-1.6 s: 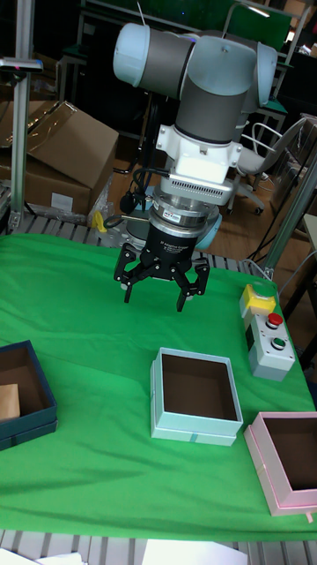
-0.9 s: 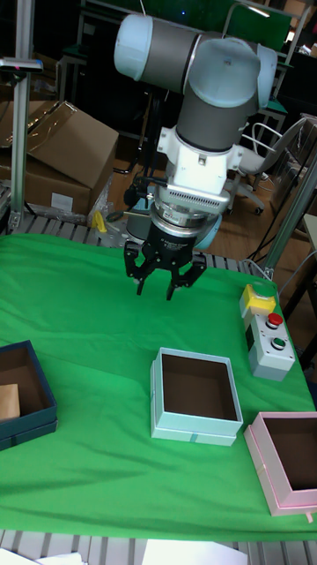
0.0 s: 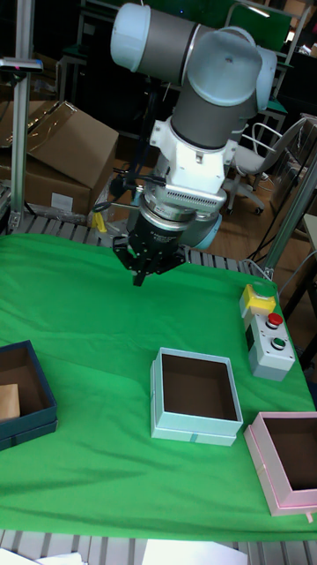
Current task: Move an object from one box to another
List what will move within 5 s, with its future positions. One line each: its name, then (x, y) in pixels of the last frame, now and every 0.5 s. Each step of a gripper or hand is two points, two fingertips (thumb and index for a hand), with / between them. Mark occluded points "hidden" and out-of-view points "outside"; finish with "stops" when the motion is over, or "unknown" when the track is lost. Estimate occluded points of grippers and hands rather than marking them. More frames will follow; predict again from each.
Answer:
wooden cube: (4, 404) (4, 404) (4, 404) (4, 404) (4, 404) (4, 404) (4, 404) (9, 400) (19, 365) (28, 323) (28, 323)
dark blue box: (9, 396) (9, 396) (9, 396) (9, 396) (9, 396) (9, 396) (9, 396) (7, 394) (18, 362) (35, 321) (35, 321)
black two-finger gripper: (135, 285)/(139, 286) (122, 290)/(126, 291) (109, 296)/(113, 296) (102, 298)/(106, 298) (105, 296)/(108, 296) (78, 312)/(83, 312) (43, 332)/(54, 332) (23, 340)/(56, 338) (28, 335)/(65, 332) (35, 325)/(72, 322) (35, 307)/(69, 303)
human hand on the left: outside outside outside outside (314, 366)/(315, 356) (305, 350)/(304, 339) (235, 362)/(223, 351) (71, 390)/(61, 393) (54, 357)/(53, 375) (86, 326)/(82, 346) (218, 300)/(208, 307)

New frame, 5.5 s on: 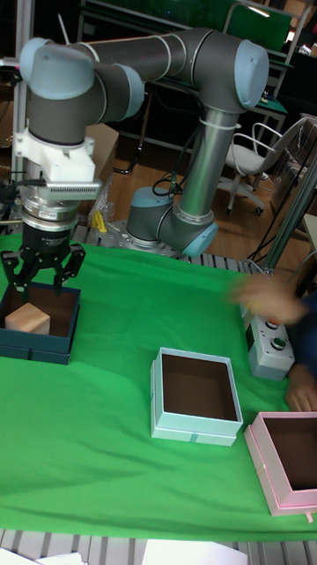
wooden cube: (28, 323) (28, 320) (34, 313) (42, 304) (42, 304) (42, 304) (42, 304) (42, 304) (42, 304) (42, 304) (41, 302)
dark blue box: (35, 321) (35, 318) (41, 311) (49, 304) stops
black two-finger gripper: (25, 301)/(57, 295) (20, 304)/(53, 295) (17, 306)/(51, 294) (17, 306)/(51, 293) (18, 304)/(53, 293) (23, 302)/(59, 292) (25, 301)/(61, 291) (25, 301)/(63, 290) (25, 305)/(63, 293) (24, 309)/(63, 297) (23, 308)/(60, 296)
human hand on the left: (240, 296)/(227, 298) (133, 310)/(119, 322) (75, 315)/(66, 336) (85, 308)/(84, 335) outside outside outside outside outside outside outside

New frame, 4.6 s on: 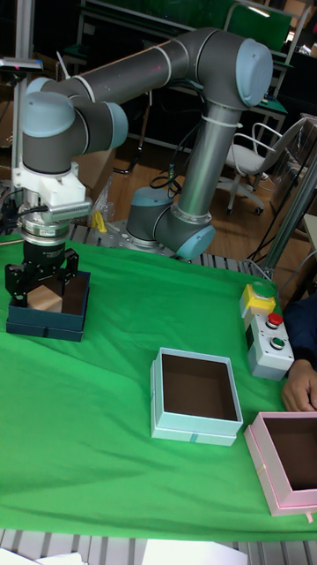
wooden cube: (42, 304) (40, 301) (39, 298) (53, 293) (77, 293) (93, 295) (73, 305) (61, 317) (54, 322) (54, 318) (54, 313)
light blue box: (197, 394) (197, 394) (197, 394) (171, 394) (107, 394) (54, 393) (40, 390) stops
light blue box lid: (193, 405) (193, 405) (193, 405) (168, 406) (104, 409) (52, 411) (47, 412) stops
black two-finger gripper: (24, 310)/(63, 297) (22, 308)/(59, 296) (21, 306)/(55, 294) (35, 301)/(70, 290) (60, 299)/(96, 289) (76, 299)/(112, 291) (57, 308)/(94, 299) (45, 319)/(83, 309) (38, 324)/(77, 314) (37, 320)/(78, 312) (35, 314)/(78, 311)
human hand on the left: outside outside outside outside outside (94, 398)/(88, 415) (107, 399)/(103, 419) outside outside outside outside

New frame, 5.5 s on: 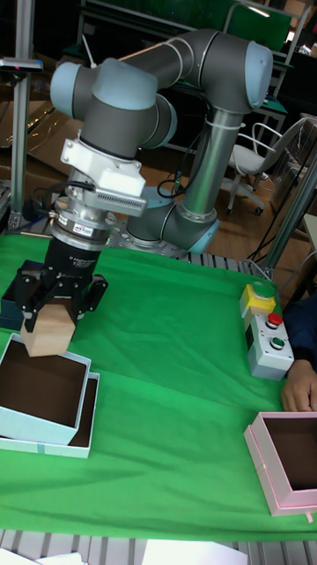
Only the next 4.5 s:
wooden cube: (48, 331) (49, 347) (49, 368) (45, 381) (50, 388) (55, 396) (57, 400) stops
black two-finger gripper: (29, 332)/(72, 326) (31, 348)/(73, 340) (32, 370)/(74, 359) (29, 386)/(68, 370) (30, 375)/(67, 362) (31, 363)/(65, 353) (53, 340)/(74, 335) (95, 316)/(99, 315) (120, 315)/(124, 315) (126, 316)/(130, 316)

